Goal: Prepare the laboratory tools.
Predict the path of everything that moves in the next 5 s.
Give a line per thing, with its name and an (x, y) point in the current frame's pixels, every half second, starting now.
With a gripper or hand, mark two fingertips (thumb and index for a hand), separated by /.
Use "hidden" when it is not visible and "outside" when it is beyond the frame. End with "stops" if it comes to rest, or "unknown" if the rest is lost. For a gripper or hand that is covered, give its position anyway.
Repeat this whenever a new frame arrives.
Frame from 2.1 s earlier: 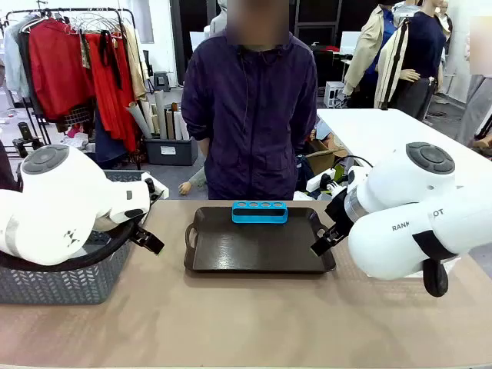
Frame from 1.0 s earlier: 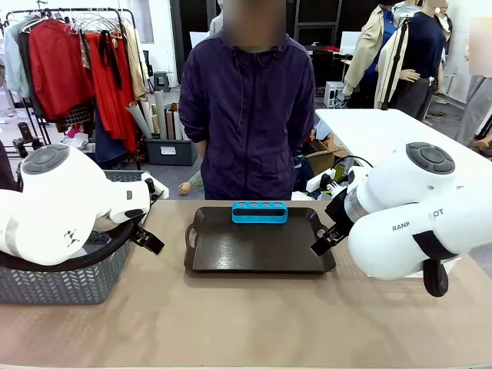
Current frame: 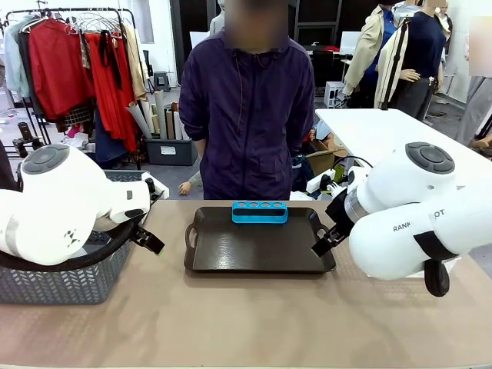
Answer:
left gripper: (160, 252)/(148, 224) (164, 246)/(150, 219) (162, 238)/(146, 211) (164, 240)/(148, 212) (166, 235)/(148, 208) (156, 222)/(138, 194) (142, 211)/(127, 181) (132, 201)/(118, 171) (136, 202)/(122, 172) (141, 204)/(126, 173) (157, 174)/(139, 147)
right gripper: (315, 254)/(322, 230) (328, 258)/(335, 233) (333, 259)/(339, 234) (330, 259)/(337, 234) (317, 257)/(325, 232) (314, 233)/(322, 211) (320, 209)/(329, 190) (324, 190)/(333, 174) (323, 190)/(332, 174) (323, 191)/(332, 175) (324, 165)/(333, 152)

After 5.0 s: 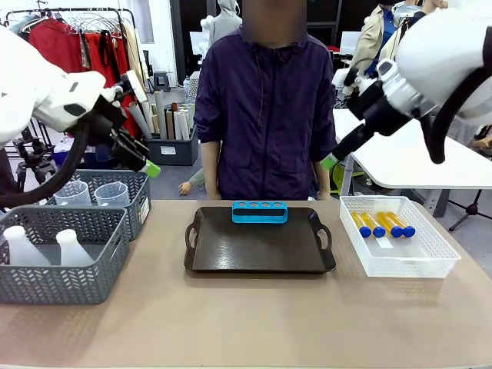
blue-capped test tube with yellow liquid: (361, 224) (361, 224) (361, 224) (361, 224) (361, 224) (361, 224) (341, 195) (309, 148) (284, 92) (274, 49) (273, 25)
left gripper: (157, 174)/(139, 147) (153, 158)/(140, 135) (146, 154)/(135, 132) (149, 155)/(138, 133) (148, 156)/(139, 134) (148, 156)/(139, 134) (137, 154)/(124, 132) (118, 150)/(100, 130) (97, 152)/(79, 136) (86, 156)/(66, 144) (79, 164)/(58, 155)
right gripper: (324, 165)/(333, 152) (339, 140)/(347, 129) (358, 133)/(365, 121) stops
hand on the right: (319, 207)/(324, 217) (319, 207)/(325, 217) (324, 205)/(331, 215) (339, 197)/(348, 206) (353, 185)/(364, 188) (356, 223)/(371, 232) (339, 193)/(348, 195) (314, 148)/(309, 134) (289, 89)/(285, 71) (278, 40)/(277, 26) (278, 13)/(275, 3)

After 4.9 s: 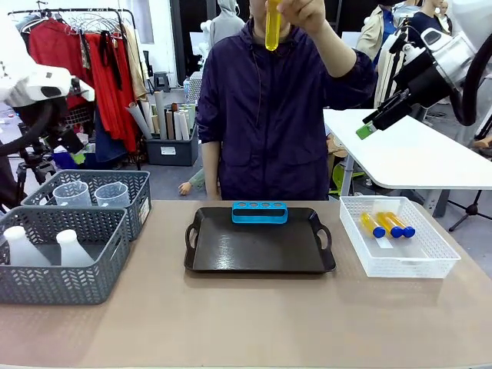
blue-capped test tube with yellow liquid: (273, 22) (272, 39) (274, 93) (280, 172) (279, 199) (279, 204) stops
blue-capped test tube with yellow liquid: (373, 225) (373, 225) (373, 225) (373, 225) (373, 225) (373, 225) (373, 225) (373, 225) (373, 225) (360, 204) (338, 169)
clear plastic measuring cup: (74, 201) (74, 201) (74, 201) (74, 201) (74, 201) (74, 201) (75, 195) (75, 180) (76, 165) (82, 147) (91, 127)
left gripper: (81, 161)/(61, 151) (73, 179)/(49, 174) (74, 188)/(47, 185) (81, 191)/(50, 189) (79, 201)/(47, 200) (78, 206)/(49, 205) (75, 201)/(52, 199) (70, 185)/(55, 183) (64, 170)/(57, 166) (66, 151)/(62, 146) (71, 130)/(68, 125)
hand on the left: (219, 209)/(215, 219) (219, 209)/(215, 219) (219, 207)/(215, 217) (221, 206)/(217, 216) (227, 202)/(223, 213) (232, 202)/(229, 212) (231, 204)/(228, 214) (228, 203)/(225, 213) (225, 203)/(222, 213) stops
hand on the right: (278, 8)/(275, 0) (278, 32)/(274, 15) (281, 89)/(276, 72) (284, 168)/(280, 157) (287, 188)/(278, 180) (305, 192)/(299, 191) (330, 209)/(337, 219) (346, 218)/(358, 226) (363, 226)/(378, 232) (355, 206)/(371, 209) (331, 167)/(344, 164)

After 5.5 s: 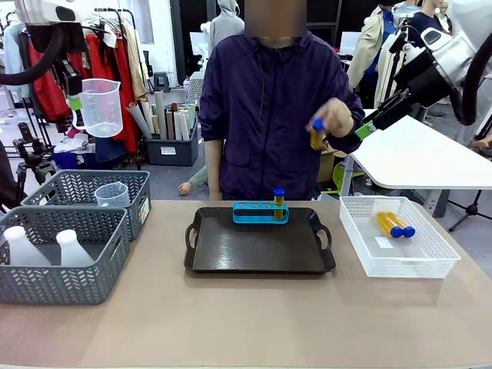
blue-capped test tube with yellow liquid: (317, 134) (276, 68) (272, 22) (270, 8) (268, 8) (268, 41) (267, 75) hidden (268, 182) (267, 203) (267, 203)
clear plastic measuring cup: (100, 108) (111, 106) (168, 121) (200, 131) (203, 134) (235, 156) (267, 178) (280, 194) (278, 184) stops
left gripper: (77, 108)/(75, 104) (87, 107)/(85, 102) (143, 118)/(142, 114) (175, 128)/(175, 124) (178, 131)/(178, 126) (212, 153)/(212, 149) (245, 176)/(246, 171) (258, 190)/(259, 185) (257, 181)/(258, 176) stops
hand on the right: (307, 128)/(317, 120) (274, 62)/(275, 47) (264, 8)/(272, 0) (274, 0)/(274, 0) (274, 0)/(273, 0) (269, 33)/(269, 26) (263, 66)/(265, 52) (268, 128)/(266, 116) (271, 172)/(265, 163) (274, 191)/(268, 186) (299, 178)/(289, 172)

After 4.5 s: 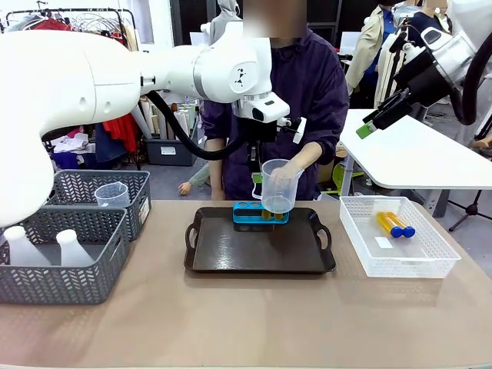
blue-capped test tube with yellow liquid: (389, 224) (389, 224) (389, 224) (389, 224) (389, 224) (389, 224) (388, 222) (385, 216) (368, 182) (324, 120) (302, 85)
clear plastic measuring cup: (278, 186) (279, 186) (279, 186) (288, 206) (290, 224) (291, 227) stops
left gripper: (257, 183)/(258, 178) (257, 183)/(258, 178) (257, 183)/(258, 178) (267, 203)/(268, 198) (269, 220)/(270, 215) (271, 223)/(271, 218) (270, 223)/(271, 213) (269, 220)/(271, 203) (262, 202)/(264, 176) (240, 182)/(237, 155) (215, 169)/(201, 145)
hand on the right: (274, 191)/(268, 186) (299, 178)/(289, 172) (328, 200)/(334, 208) (321, 203)/(327, 213) (342, 182)/(351, 184) (388, 225)/(404, 227) (384, 225)/(401, 228) (379, 218)/(398, 222) (364, 178)/(376, 175) (329, 112)/(318, 101) (307, 74)/(300, 62)

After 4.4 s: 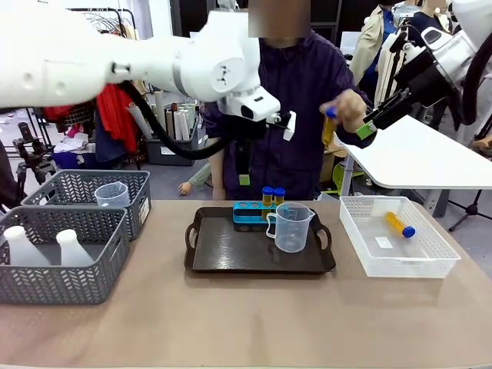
blue-capped test tube with yellow liquid: (328, 128) (306, 92) (284, 56) (270, 24) (267, 6) (264, 6) (261, 55) (252, 141) (253, 189) (254, 202) (254, 204)
left gripper: (244, 184)/(244, 157) (220, 171)/(208, 147) (195, 158)/(173, 138) (176, 150)/(146, 133) (151, 151)/(116, 140) (110, 169)/(67, 168) (65, 201)/(20, 202) (51, 218)/(6, 221) (47, 224)/(2, 227) (48, 226)/(4, 229) (43, 230)/(6, 232)
hand on the right: (333, 119)/(322, 108) (312, 81)/(304, 69) (290, 43)/(285, 30) (277, 11)/(274, 1) (274, 0)/(271, 0) (270, 0)/(268, 0) (268, 45)/(264, 35) (257, 134)/(253, 123) (258, 182)/(252, 173) (272, 171)/(261, 166) (290, 180)/(284, 180)

